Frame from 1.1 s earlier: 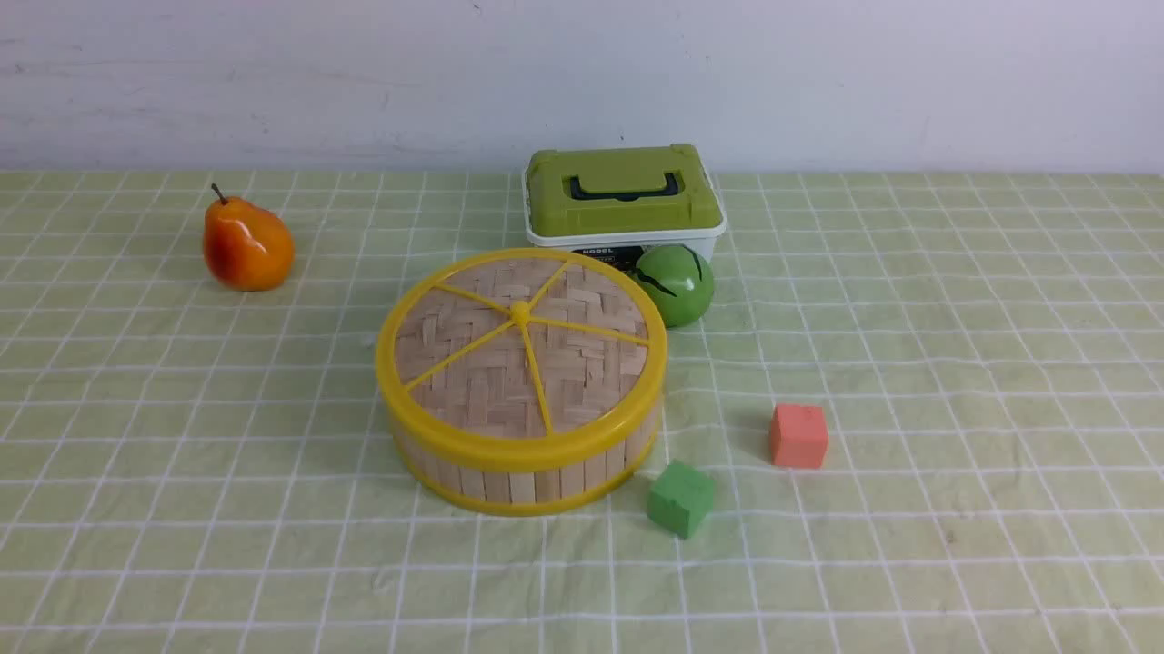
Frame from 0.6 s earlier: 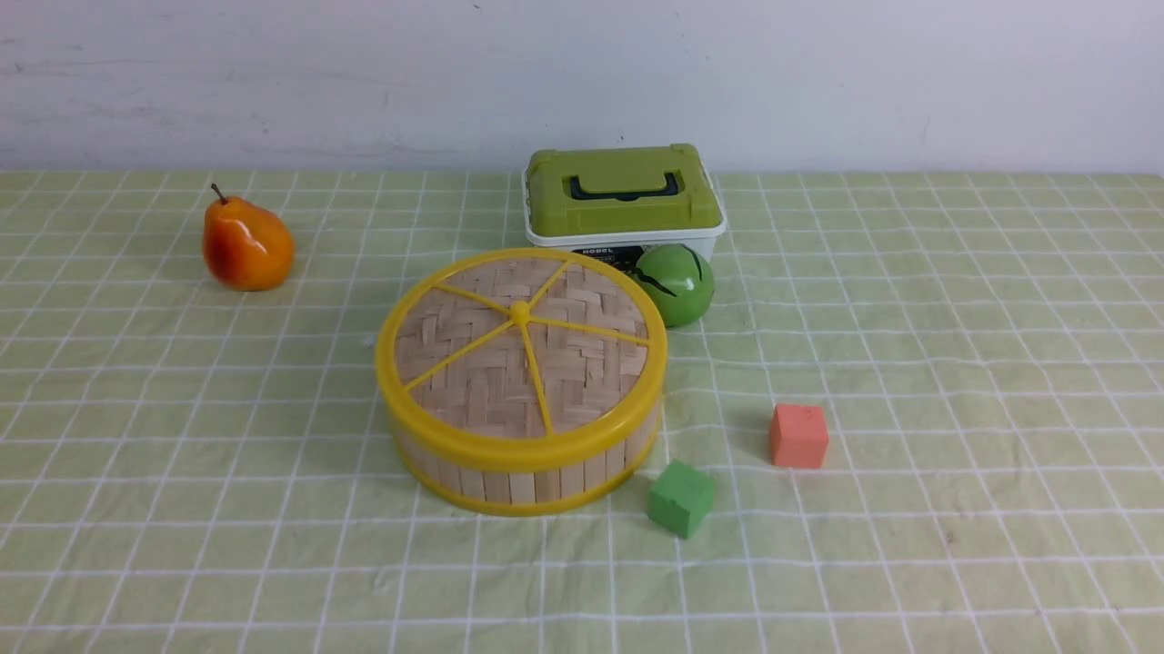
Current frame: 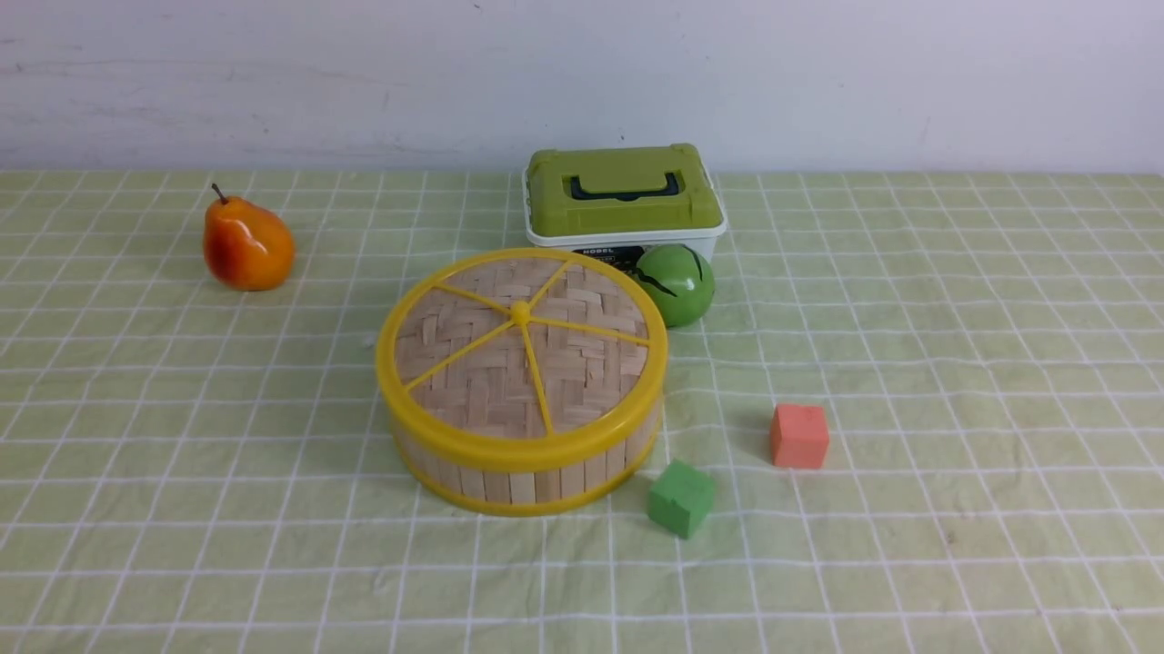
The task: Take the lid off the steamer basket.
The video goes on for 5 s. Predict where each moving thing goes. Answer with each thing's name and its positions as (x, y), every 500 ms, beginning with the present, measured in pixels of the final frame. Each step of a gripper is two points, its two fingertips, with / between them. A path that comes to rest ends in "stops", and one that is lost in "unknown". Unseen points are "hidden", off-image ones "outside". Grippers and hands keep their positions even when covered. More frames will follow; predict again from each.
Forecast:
yellow-rimmed woven steamer lid: (522, 354) (522, 354) (522, 354) (522, 354) (522, 354) (522, 354) (522, 354) (522, 354) (522, 354) (519, 346) (453, 289)
robot's left gripper: outside outside outside outside outside (233, 166)/(233, 166) (402, 209)/(402, 209) (502, 274)/(546, 285) (506, 291)/(549, 305) (513, 312)/(530, 317) (456, 167)/(475, 171)

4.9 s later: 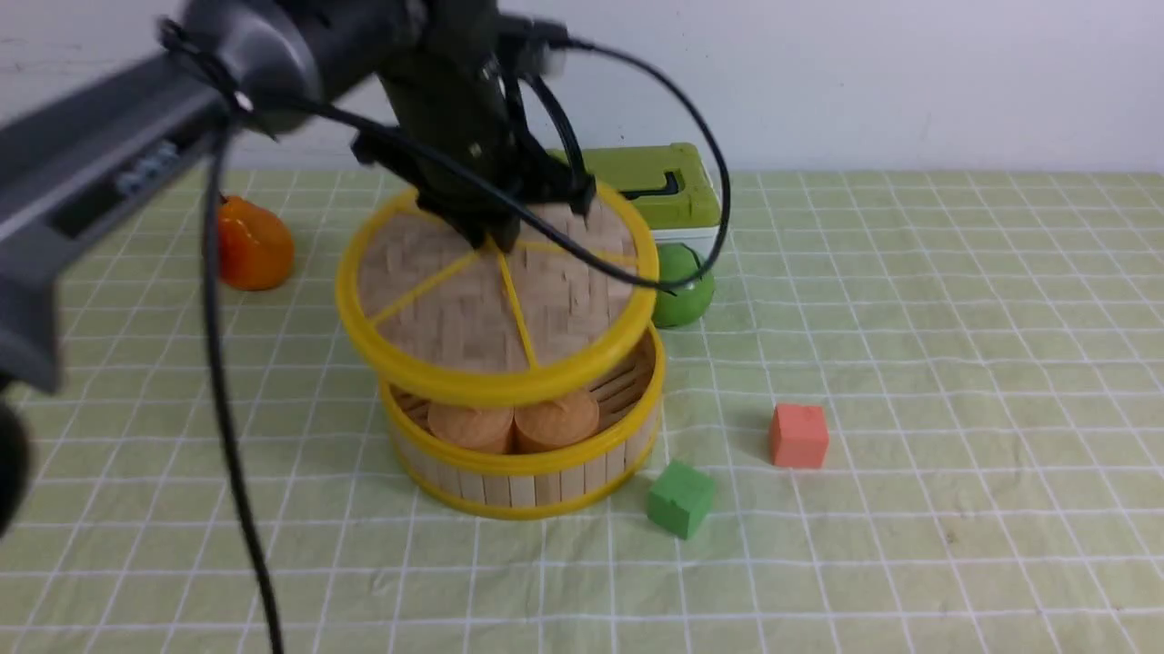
yellow-rimmed woven steamer lid: (497, 289) (174, 292) (193, 370) (235, 409) stops
robot's left gripper: (479, 214)/(497, 219) (75, 169)/(100, 170) (187, 354)/(209, 348) (83, 134)/(86, 133) outside (30, 449)/(30, 449) (103, 553)/(103, 553) outside outside outside outside

